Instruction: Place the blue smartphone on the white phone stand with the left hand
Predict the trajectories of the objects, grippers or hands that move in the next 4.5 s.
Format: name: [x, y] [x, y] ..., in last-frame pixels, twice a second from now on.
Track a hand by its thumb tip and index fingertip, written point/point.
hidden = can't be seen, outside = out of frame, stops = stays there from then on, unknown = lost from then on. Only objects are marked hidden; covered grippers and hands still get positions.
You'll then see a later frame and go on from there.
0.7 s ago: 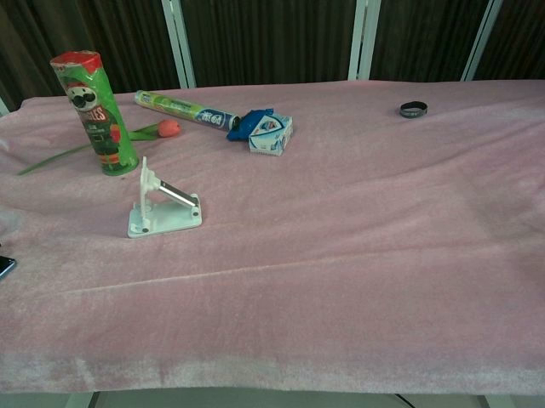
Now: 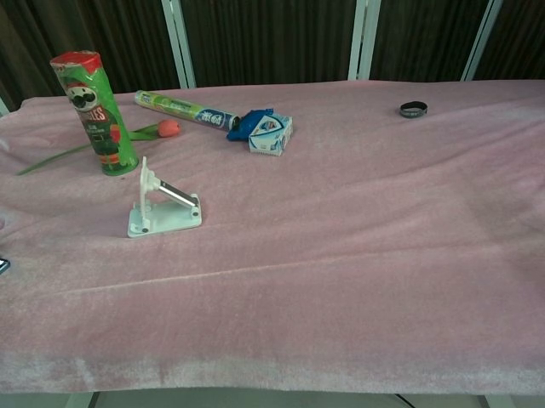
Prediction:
blue smartphone: [1, 266] [0, 238] [0, 211] [10, 183] [63, 141] [124, 152] [139, 161] [144, 168] stops
left robot hand: outside outside outside outside [58, 154]/[72, 114] [121, 160]/[129, 124] [135, 168]/[143, 132] [139, 176]/[148, 141] [136, 181]/[142, 134] [131, 185]/[134, 124]

